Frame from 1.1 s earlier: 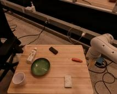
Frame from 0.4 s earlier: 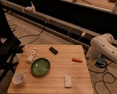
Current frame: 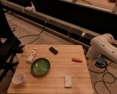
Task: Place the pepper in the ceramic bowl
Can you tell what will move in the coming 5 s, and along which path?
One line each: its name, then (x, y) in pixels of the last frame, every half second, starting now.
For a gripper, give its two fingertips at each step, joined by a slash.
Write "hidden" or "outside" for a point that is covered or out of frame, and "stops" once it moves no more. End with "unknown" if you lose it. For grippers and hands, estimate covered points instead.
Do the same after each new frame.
red pepper: (77, 60) (77, 60) (77, 60) (77, 60) (77, 60) (77, 60) (77, 60) (77, 60) (77, 60) (76, 61) (73, 59)
robot's right gripper: (90, 66)/(87, 55) (90, 66)/(87, 55) (90, 66)/(87, 55) (86, 63)/(85, 53) (78, 63)/(78, 53) (75, 61)/(74, 52) (75, 61)/(75, 51) (74, 61)/(75, 53) (74, 63)/(76, 55) (76, 61)/(76, 59) (72, 58)/(73, 57)

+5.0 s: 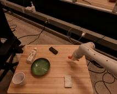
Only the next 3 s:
red pepper: (73, 59) (58, 59) (47, 63) (48, 62) (43, 62) (40, 65) (38, 68)
robot's right gripper: (72, 58)/(73, 57) (56, 59)/(56, 58) (46, 62)/(46, 61) (47, 62)/(47, 61) (43, 63)/(42, 60) (39, 69)/(38, 59) (38, 71)/(36, 59)

